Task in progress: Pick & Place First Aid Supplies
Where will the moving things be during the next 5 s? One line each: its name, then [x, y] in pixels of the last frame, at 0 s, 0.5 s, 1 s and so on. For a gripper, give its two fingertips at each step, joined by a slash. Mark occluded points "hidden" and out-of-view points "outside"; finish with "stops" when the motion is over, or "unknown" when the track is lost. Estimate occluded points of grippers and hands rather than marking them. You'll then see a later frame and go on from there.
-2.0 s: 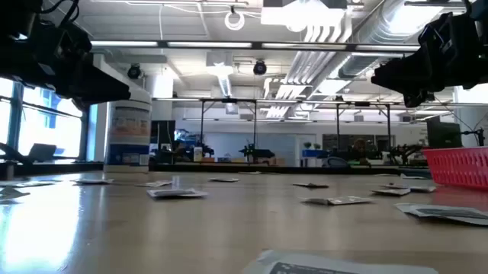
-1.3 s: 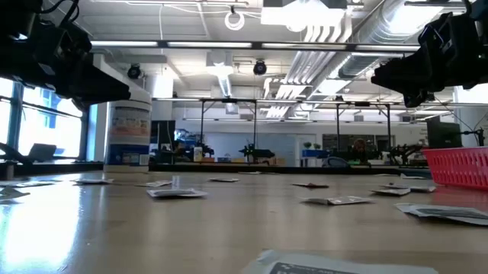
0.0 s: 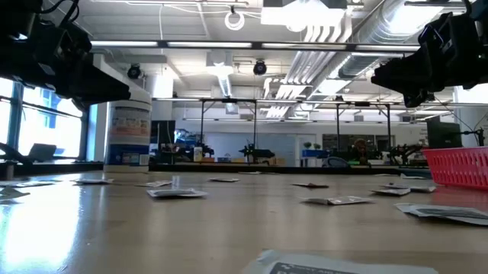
small white sachet: [391, 192] [391, 192] [391, 192] [391, 192] [391, 192] [391, 192] [391, 192] [391, 192] [391, 192] [391, 191] [378, 189]
robot's right gripper: [374, 74]/[371, 80] [374, 74]/[371, 80] [371, 77]/[369, 82] [372, 43]/[370, 51] [369, 43]/[369, 51] [325, 60]/[327, 68] [329, 93]/[335, 96] [370, 151]/[379, 147] [377, 164]/[388, 159] [391, 189]/[401, 184] [374, 189]/[384, 186]

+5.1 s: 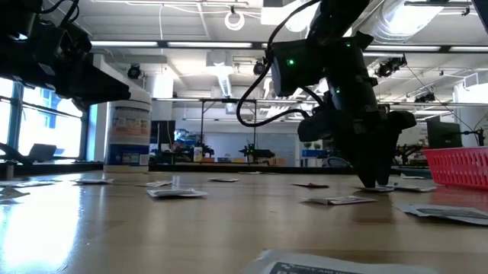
small white sachet: [374, 189] [371, 188] [368, 188] [365, 189] [361, 191] stops
white printed first aid packet: [409, 188] [400, 187] [392, 187] [388, 186] [386, 185] [385, 185] [385, 185] [387, 185] [384, 184] [368, 180] [367, 172]
robot's right gripper: [370, 190]/[381, 187] [368, 178]/[378, 176] [372, 192]/[375, 189] [368, 191]/[371, 188] [366, 182]/[366, 181] [366, 176]/[367, 175] [368, 185]/[374, 182] [367, 191]/[371, 189] [367, 188]/[367, 188] [350, 173]/[351, 173] [355, 159]/[355, 159]

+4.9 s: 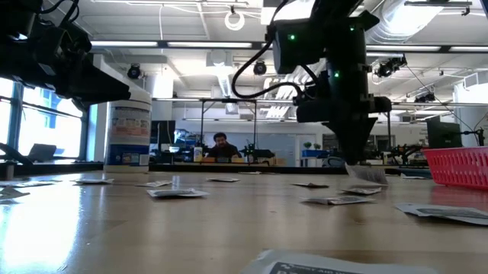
white printed first aid packet: [366, 174] [375, 164] [404, 137] [433, 104] hidden hidden hidden hidden hidden hidden hidden
white packet with dark label: [447, 214] [447, 214] [447, 214] [447, 214] [447, 214] [447, 214] [447, 214] [447, 214] [447, 214] [446, 214] [436, 208]
robot's right gripper: [354, 162]/[354, 162] [360, 147]/[360, 147] [392, 117]/[392, 117] [444, 90]/[444, 90] outside [411, 100]/[411, 100] [420, 114]/[420, 114] [430, 135]/[420, 139] [433, 173]/[414, 172] [440, 232]/[420, 223] [420, 228]/[406, 220]

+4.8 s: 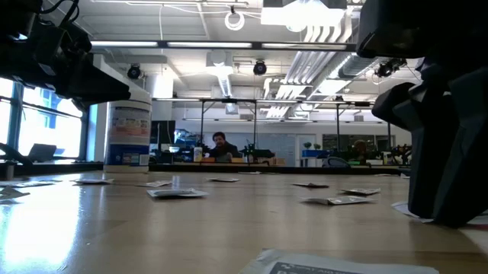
white packet with dark label: [445, 214] [418, 196] [406, 179] [435, 161] [465, 143] [480, 134] hidden hidden hidden hidden hidden
robot's right gripper: [430, 231]/[411, 221] [393, 219]/[392, 218] [363, 139]/[363, 139] [393, 85]/[394, 85] [434, 97]/[434, 97] [467, 152]/[467, 152] [458, 130]/[462, 126] [385, 100]/[393, 97] [387, 139]/[397, 137] [398, 160]/[404, 160] [401, 176]/[405, 176]

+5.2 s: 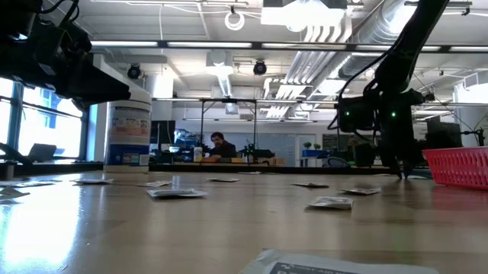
small white first aid packet: [414, 177] [391, 178] [367, 179] [344, 180] [341, 179] [338, 179] [334, 177] [364, 146] [417, 133] [471, 145] hidden
robot's right gripper: [399, 177]/[402, 177] [377, 180]/[378, 180] [342, 180]/[343, 180] [319, 155]/[320, 155] [322, 168]/[331, 167] [320, 180]/[328, 179] [321, 177]/[321, 177] [339, 134]/[339, 134] [449, 116]/[449, 116] [466, 140]/[466, 140] [467, 156]/[468, 156]

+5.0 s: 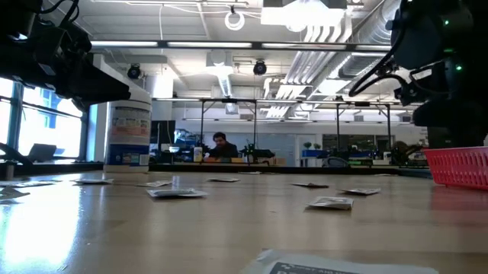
white wipe packet: [223, 180] [223, 180] [223, 180] [223, 180] [223, 180] [225, 180] [227, 180] [227, 173] [234, 151] [265, 161] [273, 170]
robot's right gripper: [467, 156]/[468, 156] [472, 139]/[477, 134] [299, 72]/[305, 76] [208, 136]/[215, 136] [205, 176]/[214, 174] [208, 182]/[215, 179] [215, 183]/[216, 183] [212, 164]/[212, 164] [223, 125]/[223, 125] [252, 141]/[252, 141] [258, 163]/[259, 163]

